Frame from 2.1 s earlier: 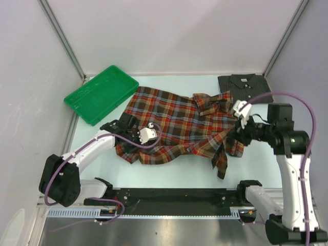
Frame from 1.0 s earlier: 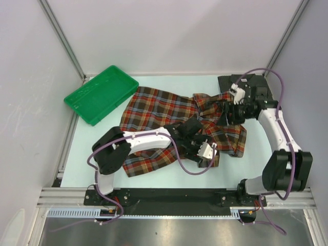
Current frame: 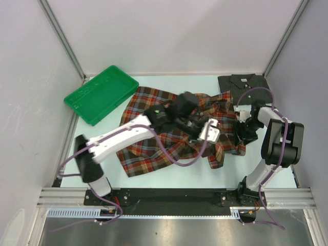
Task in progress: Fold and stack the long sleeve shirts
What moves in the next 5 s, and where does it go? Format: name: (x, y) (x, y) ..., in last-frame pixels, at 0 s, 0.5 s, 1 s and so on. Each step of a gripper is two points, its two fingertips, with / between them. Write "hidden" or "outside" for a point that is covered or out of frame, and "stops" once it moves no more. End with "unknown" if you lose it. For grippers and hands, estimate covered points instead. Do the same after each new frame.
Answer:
red plaid long sleeve shirt: (179, 130) (179, 132) (179, 136) (179, 138) (179, 139) (179, 137) (179, 138) (179, 138) (179, 138) (179, 139) (179, 141)
robot's left gripper: (215, 144)/(215, 144) (198, 154)/(198, 154) (193, 188)/(193, 188) (193, 202)/(193, 202) (180, 187)/(180, 187) (180, 166)/(180, 166) (198, 159)/(196, 167) (139, 167)/(136, 175) (132, 168)/(129, 176) (129, 176)/(129, 176) (122, 168)/(117, 176)
robot's right gripper: (236, 145)/(244, 144) (246, 139)/(253, 137) (250, 129)/(258, 126) (213, 148)/(217, 141) (214, 161)/(218, 154) (231, 161)/(231, 161) (241, 170)/(243, 163) (233, 161)/(235, 156) (234, 160)/(237, 156) (237, 160)/(239, 156) (240, 160)/(243, 156)

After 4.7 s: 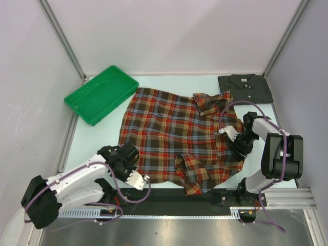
red plaid long sleeve shirt: (179, 140) (178, 141) (178, 141) (178, 141) (178, 143) (177, 145) stops
robot's left gripper: (122, 174)/(122, 174) (143, 146)/(135, 164) (193, 150)/(189, 166) (183, 170)/(183, 170) (176, 185)/(176, 185) (166, 200)/(166, 200) (171, 196)/(171, 196) (176, 197)/(176, 197) (177, 199)/(177, 199) (172, 161)/(166, 171) (151, 97)/(156, 109)
robot's right gripper: (239, 160)/(242, 156) (239, 156)/(242, 151) (237, 151)/(241, 147) (237, 153)/(241, 149) (236, 152)/(240, 148) (232, 151)/(236, 147) (205, 154)/(206, 149) (195, 165)/(196, 161) (197, 175)/(197, 172) (215, 149)/(217, 144) (227, 109)/(234, 106)

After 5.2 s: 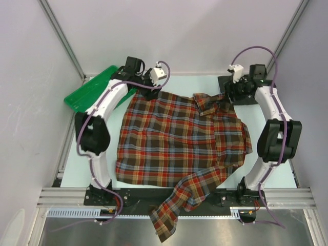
red plaid long sleeve shirt: (178, 147) (178, 147) (178, 147) (178, 147) (178, 147) (179, 147) (180, 146) (180, 148) (180, 152) (179, 156) (179, 156)
robot's left gripper: (153, 88)/(158, 98) (148, 86)/(149, 92) (145, 88)/(145, 92) (145, 92)/(145, 92) (146, 90)/(146, 90) (143, 85)/(143, 85) (141, 90)/(141, 90) (137, 96)/(137, 96) (132, 107)/(132, 107) (132, 129)/(132, 129) (133, 125)/(132, 130)
robot's right gripper: (223, 100)/(232, 96) (217, 98)/(227, 92) (216, 99)/(226, 93) (218, 101)/(222, 99) (221, 98)/(221, 98) (223, 91)/(223, 91) (229, 80)/(229, 80) (234, 82)/(234, 82) (241, 96)/(241, 96) (239, 122)/(239, 122) (231, 124)/(231, 124)

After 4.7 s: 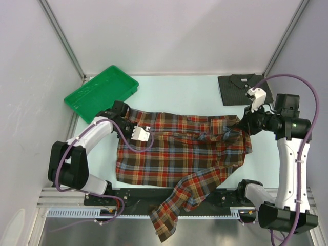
robot's left gripper: (131, 134)/(131, 136) (137, 110)/(139, 126) (150, 112)/(154, 129) (145, 110)/(155, 122) (131, 96)/(145, 104) (150, 113)/(155, 131) (181, 123)/(180, 143) (187, 134)/(187, 134) (175, 129)/(175, 129) (152, 127)/(152, 127) (147, 136)/(149, 136)
robot's right gripper: (237, 126)/(237, 126) (216, 128)/(216, 128) (206, 148)/(206, 148) (212, 161)/(215, 145) (200, 159)/(201, 150) (199, 126)/(199, 126) (196, 125)/(196, 125) (193, 132)/(195, 124) (211, 114)/(219, 106) (217, 124)/(222, 122) (223, 126)/(225, 125)

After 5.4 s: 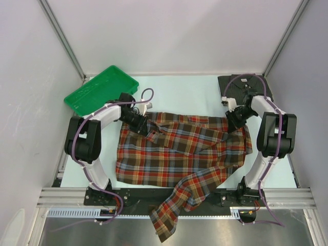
red plaid long sleeve shirt: (179, 156) (179, 156) (179, 156) (180, 156) (181, 152) (182, 148) (182, 147) (182, 147) (182, 144) stops
robot's left gripper: (147, 136)/(149, 137) (134, 99)/(139, 109) (130, 109)/(134, 118) (130, 112)/(132, 118) (129, 112)/(129, 112) (130, 108)/(135, 115) (141, 149)/(142, 158) (142, 155)/(142, 166) (144, 160)/(143, 170) (139, 169)/(137, 179) (166, 169)/(165, 182)
robot's right gripper: (228, 133)/(229, 132) (228, 112)/(234, 107) (226, 114)/(232, 109) (228, 120)/(229, 119) (228, 104)/(228, 104) (230, 113)/(236, 105) (213, 158)/(213, 150) (208, 157)/(207, 149) (214, 149)/(214, 149) (232, 159)/(232, 159) (229, 153)/(229, 153)

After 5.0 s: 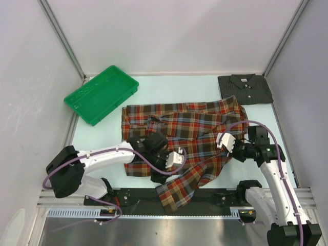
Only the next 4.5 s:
red plaid long sleeve shirt: (183, 142) (183, 142) (183, 139) (184, 139) (185, 140) (185, 140) (185, 140) (188, 138) (190, 134) (191, 131)
robot's left gripper: (167, 171)/(165, 184) (171, 181)/(169, 194) (171, 170)/(171, 170) (225, 164)/(225, 164) (166, 157)/(164, 172) (135, 171)/(133, 181) (131, 175)/(131, 176) (131, 159)/(131, 159) (130, 137)/(130, 137) (130, 131)/(130, 131)
robot's right gripper: (228, 153)/(228, 153) (228, 150)/(228, 150) (227, 147)/(227, 147) (224, 126)/(224, 126) (235, 138)/(235, 138) (234, 145)/(234, 145) (234, 144)/(234, 144) (236, 137)/(236, 137) (234, 114)/(234, 114) (228, 106)/(228, 106)

